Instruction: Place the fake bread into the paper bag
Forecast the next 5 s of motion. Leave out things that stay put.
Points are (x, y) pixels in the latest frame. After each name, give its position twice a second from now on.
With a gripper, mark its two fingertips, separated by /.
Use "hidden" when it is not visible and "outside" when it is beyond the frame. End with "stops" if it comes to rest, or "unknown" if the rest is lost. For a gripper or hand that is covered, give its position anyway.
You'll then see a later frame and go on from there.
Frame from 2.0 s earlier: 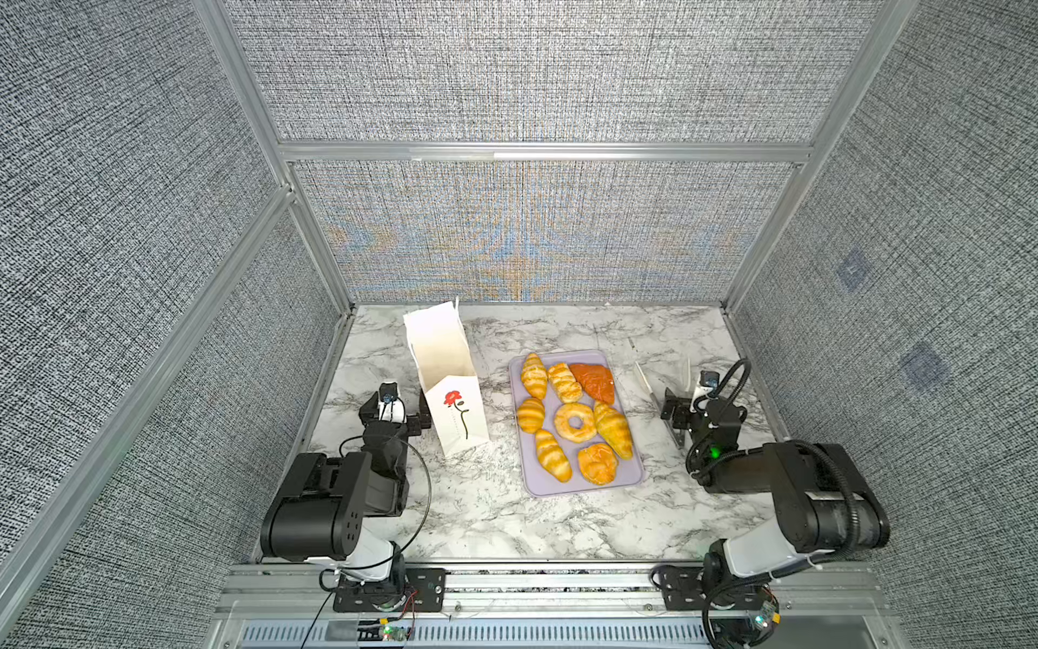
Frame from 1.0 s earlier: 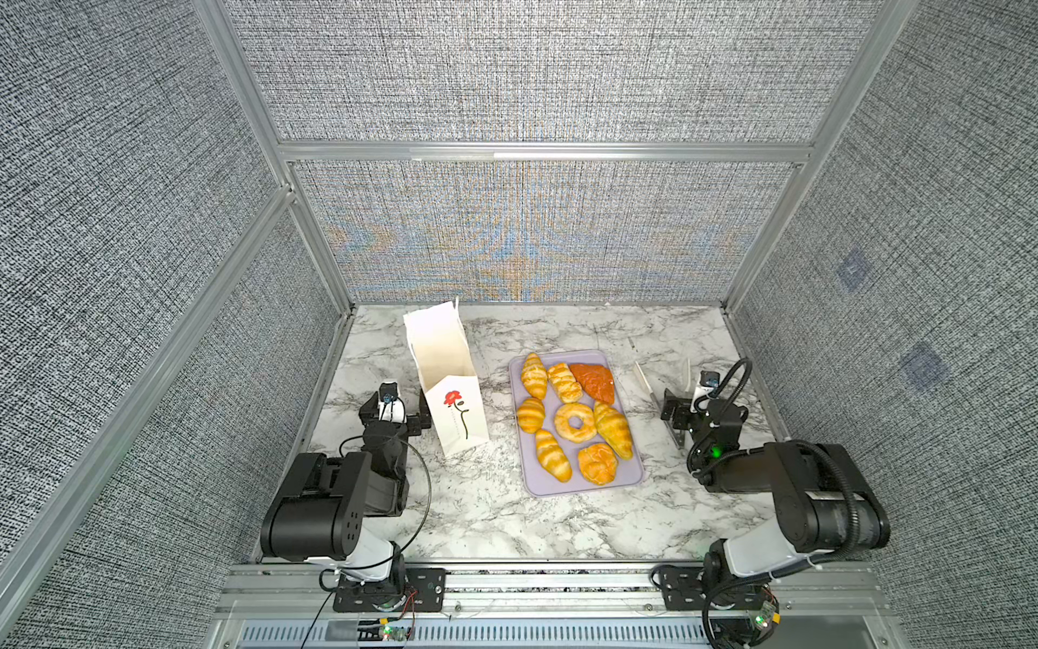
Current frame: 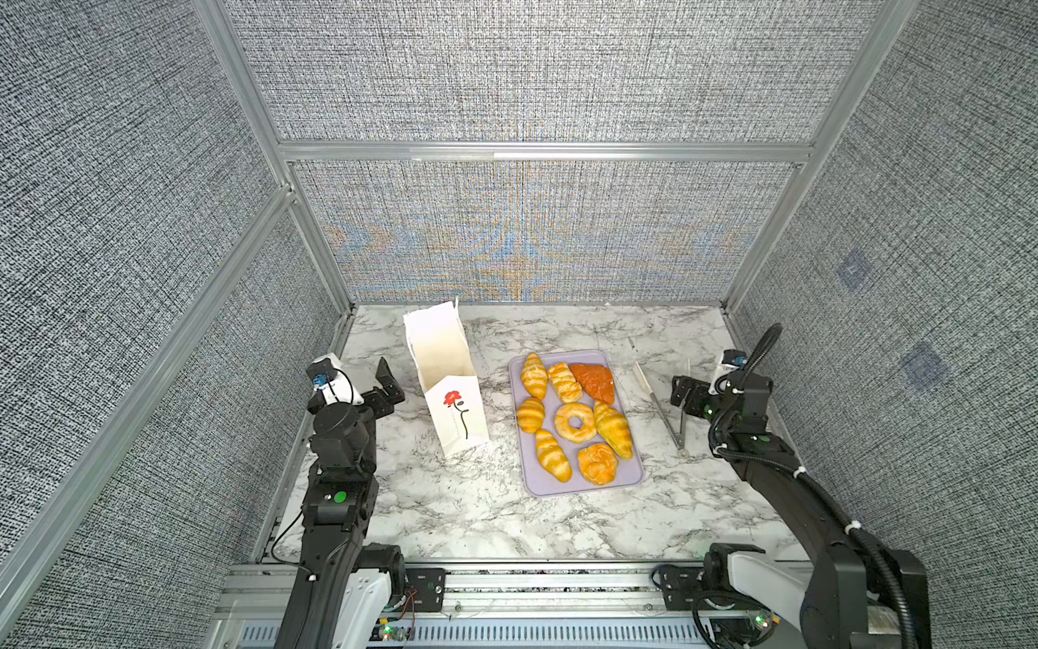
white paper bag with rose print: (446, 378) (446, 378) (446, 378) (446, 378) (446, 378) (444, 380) (454, 373) (456, 355) stops
left gripper: (324, 370)/(383, 357) (336, 365)/(395, 353) (385, 369)/(432, 362) (395, 366)/(434, 361) (405, 363)/(436, 360) (418, 363)/(433, 362) (428, 355)/(438, 354) (430, 339)/(439, 337) (423, 339)/(438, 336) (390, 344)/(434, 339) (406, 352)/(455, 343)
right gripper: (673, 380)/(710, 380) (673, 384)/(709, 385) (675, 383)/(709, 385) (676, 386)/(709, 387) (676, 388)/(709, 389) (676, 393)/(709, 394) (676, 394)/(709, 396) (678, 406)/(707, 407) (681, 415)/(707, 415) (678, 417)/(702, 417) (674, 414)/(694, 416)

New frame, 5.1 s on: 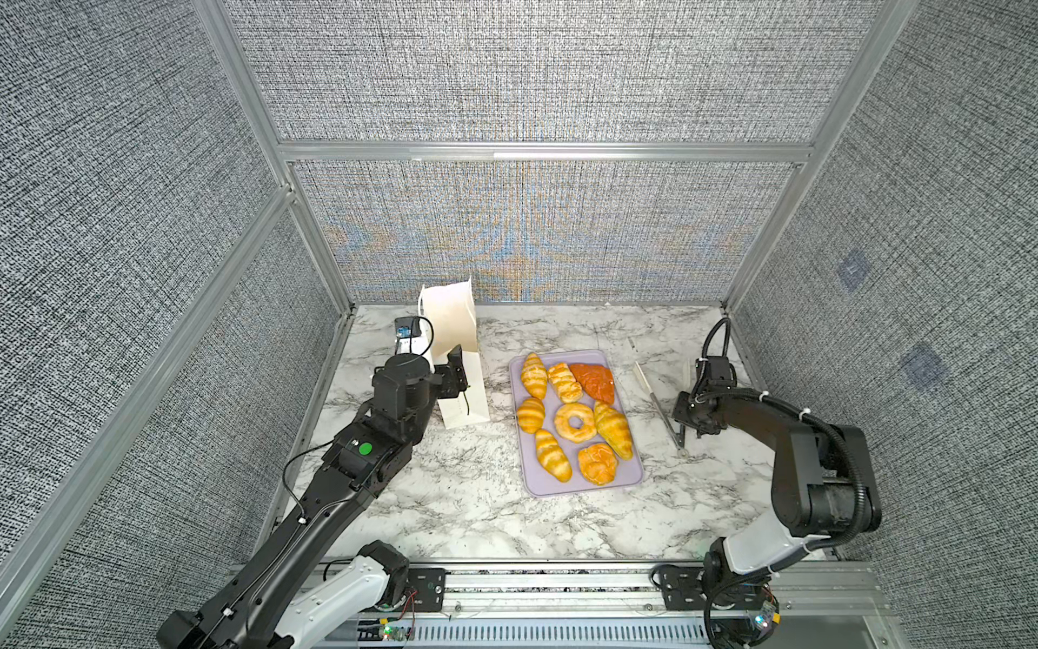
metal tongs with white slotted tips: (667, 399) (668, 394) (675, 364) (650, 342) (637, 337) (626, 334) (619, 333) stops
left gripper: (409, 354)/(459, 344) (444, 354)/(491, 346) (497, 345)/(532, 341) (555, 341)/(582, 339) (573, 332)/(596, 342) (590, 325)/(610, 343) (602, 324)/(617, 340) (608, 326)/(617, 337) (613, 328)/(618, 334) stops
right gripper: (673, 414)/(693, 415) (675, 412)/(686, 412) (678, 388)/(689, 386) (655, 368)/(665, 363) (643, 362)/(651, 356) (633, 358)/(638, 351) (626, 357)/(631, 350) (623, 356)/(627, 350) (620, 355)/(623, 349) (621, 359)/(623, 347) (633, 363)/(631, 350)

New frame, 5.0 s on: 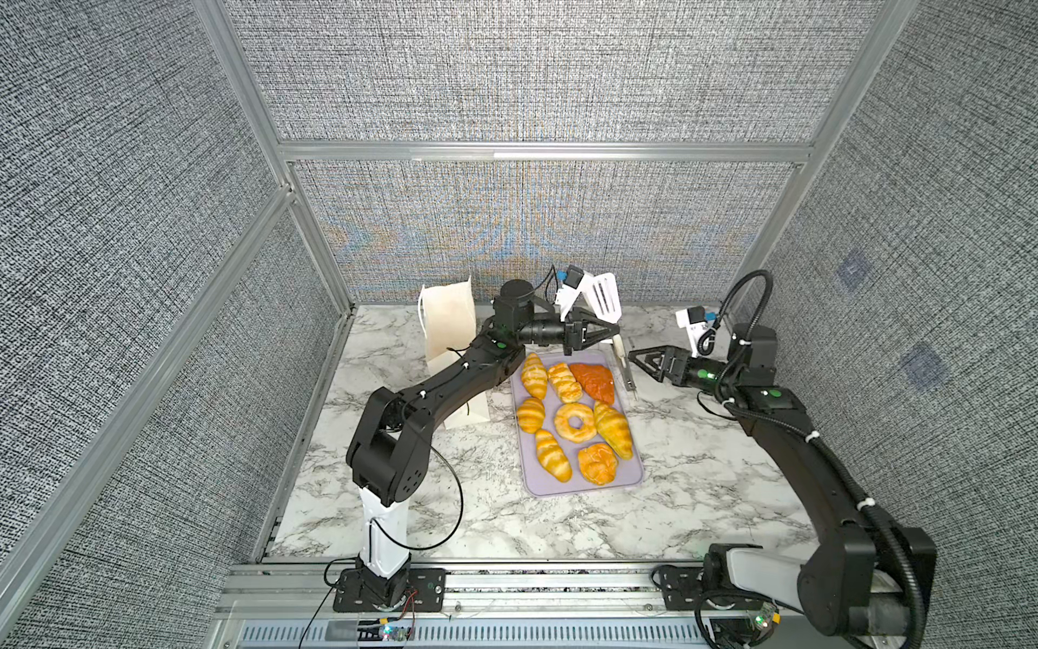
metal tongs with white slotted tips: (613, 329) (621, 333) (625, 335) (629, 337) (631, 340) (633, 342) (638, 347) (646, 357) (651, 382) (645, 403) (637, 420)
left gripper: (616, 326)/(621, 333) (623, 329)/(628, 336) (628, 332)/(633, 337) (633, 334)/(637, 339) (632, 336)/(638, 342) (631, 338)/(639, 345) (625, 338)/(633, 348) (609, 336)/(620, 352) (589, 348)/(609, 360) (578, 365)/(603, 369) (566, 386)/(592, 386)
right gripper: (633, 363)/(631, 350) (633, 370)/(624, 357) (629, 367)/(620, 355) (624, 365)/(615, 352) (626, 366)/(616, 353) (627, 366)/(617, 355) (628, 370)/(625, 358) (630, 379)/(641, 368) (634, 400)/(652, 388) (634, 417)/(655, 404) (633, 435)/(655, 422)

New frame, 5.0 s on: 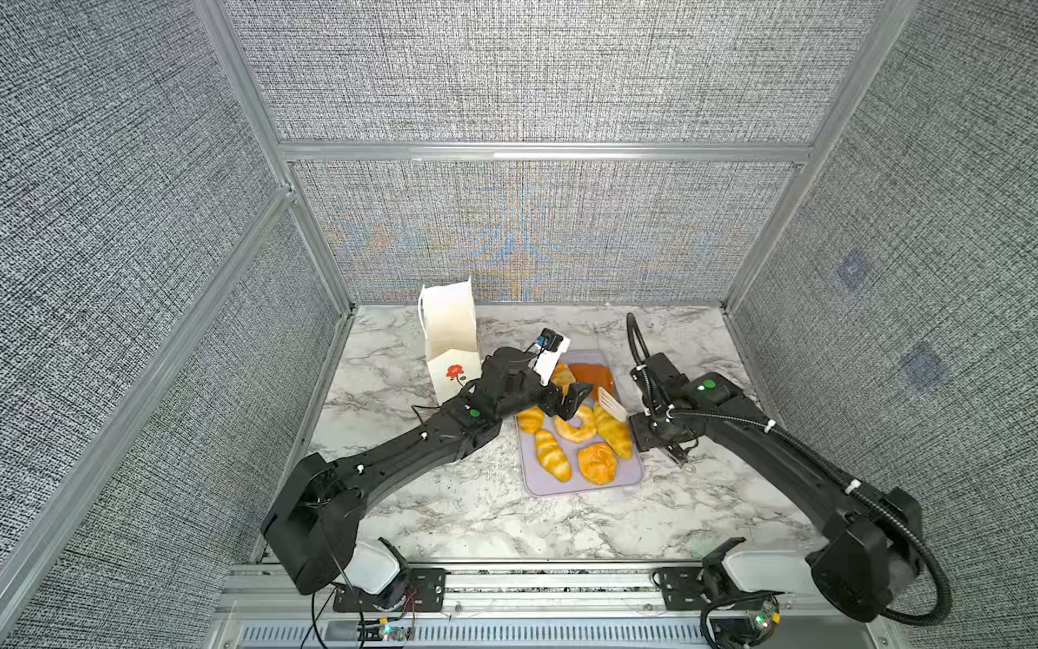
metal tongs with white slotted tips: (637, 420) (635, 430) (629, 429) (624, 426) (620, 426) (620, 424) (625, 418) (628, 406) (617, 383) (591, 361) (556, 345)
long yellow croissant bread: (613, 430) (613, 430) (612, 429) (609, 423) (606, 419) (605, 416) (607, 409) (604, 393) (585, 362) (550, 335) (507, 318)
left gripper: (566, 386)/(592, 386) (544, 405)/(573, 405) (528, 418)/(560, 419) (522, 423)/(554, 424) (517, 422)/(550, 424) (514, 423)/(547, 425) (508, 420)/(542, 421) (491, 414)/(529, 414) (454, 409)/(500, 408) (415, 408)/(469, 406) (395, 404)/(453, 401)
right gripper: (633, 435)/(655, 422) (628, 444)/(651, 431) (621, 445)/(644, 432) (616, 442)/(637, 430) (612, 441)/(632, 430) (611, 439)/(631, 427) (616, 432)/(635, 421) (619, 419)/(638, 407) (611, 395)/(631, 383) (589, 376)/(609, 362) (553, 365)/(572, 350)

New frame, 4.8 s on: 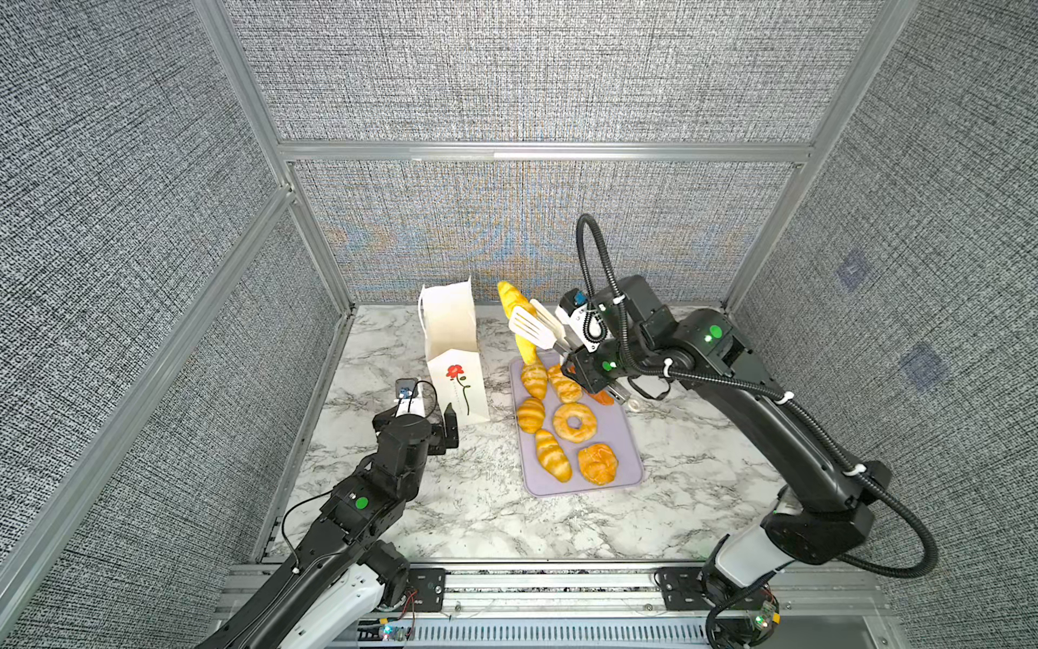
metal tongs with white slotted tips: (568, 349) (534, 337) (513, 334) (499, 331) (492, 329) (491, 329) (496, 329) (530, 350) (589, 396) (623, 443) (629, 477)
long yellow croissant bread: (519, 321) (482, 312) (463, 307) (451, 302) (448, 300) (455, 325) (464, 351) stops
left gripper: (392, 406)/(451, 402) (401, 401)/(457, 399) (420, 397)/(474, 398) (410, 400)/(467, 398) (394, 403)/(453, 398) (386, 397)/(445, 393) (382, 385)/(441, 382) (390, 382)/(449, 381) (407, 396)/(465, 395) (439, 419)/(493, 419) (460, 437)/(509, 437)
right gripper: (564, 368)/(584, 354) (530, 359)/(550, 342) (510, 354)/(529, 337) (495, 349)/(514, 333) (487, 347)/(507, 331) (483, 347)/(508, 329) (490, 348)/(517, 328) (525, 372)/(552, 353) (584, 413)/(610, 395) (614, 456)/(640, 440) (617, 492)/(645, 476)

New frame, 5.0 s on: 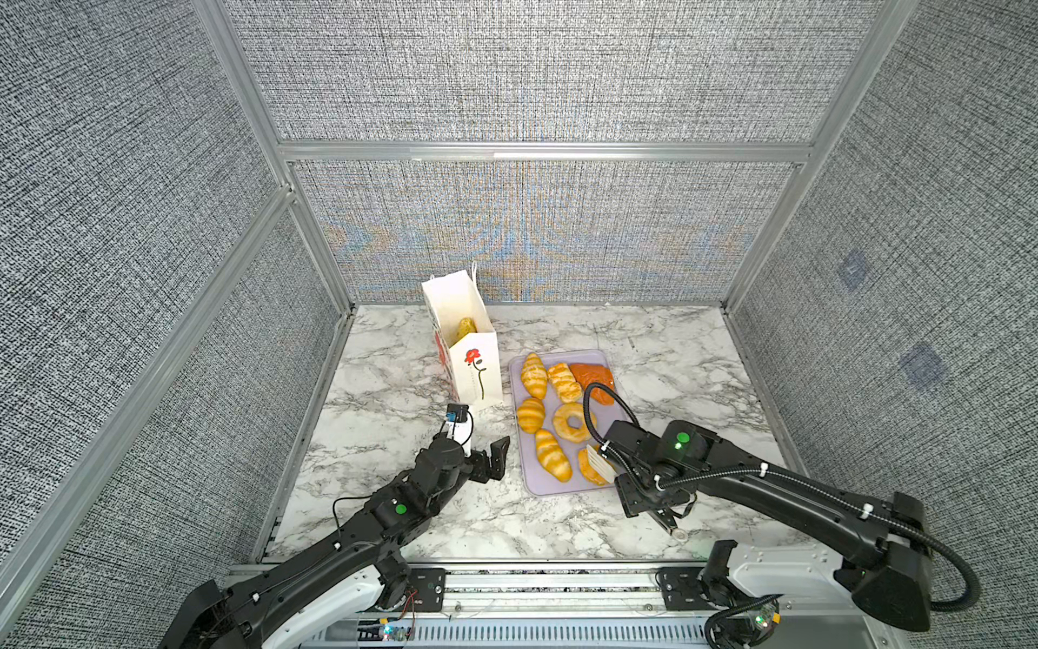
metal tongs with white slotted tips: (629, 477) (620, 482) (620, 483) (621, 482) (624, 479) (626, 473) (616, 446) (586, 394) (545, 350) (512, 332) (497, 331)
round knotted bun: (597, 464) (597, 464) (597, 463) (598, 461) (599, 458) (601, 451) (585, 418) (551, 365) (504, 316) (472, 297) (465, 298)
left gripper: (461, 436)/(509, 436) (459, 438)/(508, 438) (460, 440)/(508, 440) (466, 441)/(512, 441) (475, 443)/(518, 445) (489, 450)/(530, 453) (485, 435)/(527, 437) (455, 405)/(504, 404) (422, 383)/(476, 382) (411, 378)/(466, 376) (413, 377)/(468, 375)
right gripper: (618, 492)/(646, 475) (608, 495)/(636, 480) (608, 495)/(633, 482) (611, 491)/(633, 479) (615, 486)/(636, 475) (618, 481)/(639, 470) (608, 456)/(629, 444) (583, 409)/(603, 396) (544, 367)/(564, 352) (513, 347)/(531, 333) (501, 346)/(521, 329)

